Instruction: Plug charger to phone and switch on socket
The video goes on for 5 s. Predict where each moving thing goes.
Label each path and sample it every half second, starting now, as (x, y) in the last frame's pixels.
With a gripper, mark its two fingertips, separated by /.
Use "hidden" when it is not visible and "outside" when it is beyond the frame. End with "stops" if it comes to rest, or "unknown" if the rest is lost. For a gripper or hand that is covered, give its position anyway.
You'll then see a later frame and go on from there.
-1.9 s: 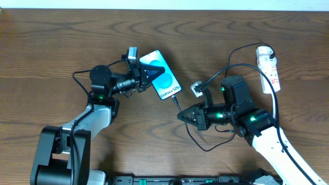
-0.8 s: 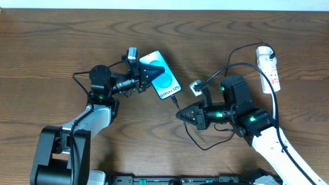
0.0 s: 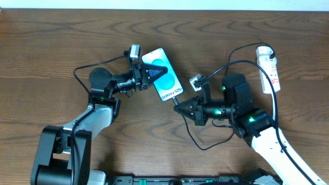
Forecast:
blue-screen Galaxy phone: (162, 75) (161, 72) (154, 64) (181, 70) (178, 82) (181, 72) (186, 84) (183, 83) (182, 84) (182, 86) (185, 86)
black charging cable plug: (175, 101) (174, 98) (174, 84) (189, 96) (183, 105) (183, 98) (185, 108) (183, 107) (184, 107) stops
robot's left gripper: (167, 70)/(167, 70) (167, 69)/(167, 69) (158, 59)/(158, 59) (186, 67)/(187, 67) (183, 83)/(183, 83) (187, 72)/(188, 72) (192, 85)/(193, 85) (188, 85)/(190, 84) (187, 85)/(191, 84) (185, 88)/(193, 87) (183, 87)/(196, 86)
robot's right gripper: (175, 107)/(175, 107) (174, 104)/(174, 104) (213, 91)/(225, 84) (232, 91)/(249, 87) (230, 89)/(246, 88) (230, 88)/(245, 88) (231, 88)/(246, 88) stops

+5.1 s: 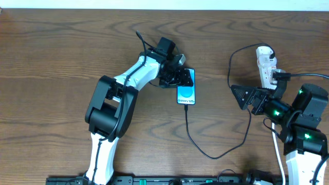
robot's left gripper: (180, 86)/(194, 85) (172, 84)/(187, 83) (85, 64)/(109, 60) (46, 132)/(83, 125) (47, 128)/(83, 121) stops
robot's right gripper: (232, 87)/(249, 88) (232, 88)/(248, 91) (242, 87)/(263, 94) (252, 91)/(253, 91) (281, 84)/(281, 84) (288, 79)/(288, 79) (285, 73)/(285, 73) (282, 66)/(282, 66) (276, 68)/(276, 68) (275, 67)/(275, 67) (273, 68)/(273, 68)

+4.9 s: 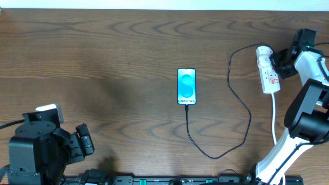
robot's left gripper: (48, 127)/(84, 120) (48, 127)/(84, 120) (45, 132)/(81, 124) (28, 166)/(67, 157) outside/(63, 184) outside/(63, 184) outside outside (44, 130)/(74, 121) (73, 105)/(97, 98) (76, 109)/(98, 101)
robot's right gripper: (274, 67)/(274, 67) (271, 69)/(271, 69) (308, 45)/(308, 45) outside outside outside outside outside outside outside outside

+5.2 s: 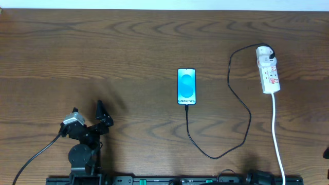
robot's left gripper: (76, 109)/(98, 101) (76, 109)/(98, 101) (76, 109)/(99, 101) (76, 109)/(98, 101) (76, 109)/(99, 101) (76, 109)/(99, 101) (76, 109)/(99, 101) (76, 109)/(99, 101) (76, 109)/(98, 101) (75, 109)/(99, 102) (79, 106)/(106, 104)
robot's right gripper: outside (317, 116)/outside (297, 111)/(324, 135) (260, 102)/(287, 110) (244, 103)/(268, 107) (244, 101)/(269, 105) (241, 104)/(268, 106) stops

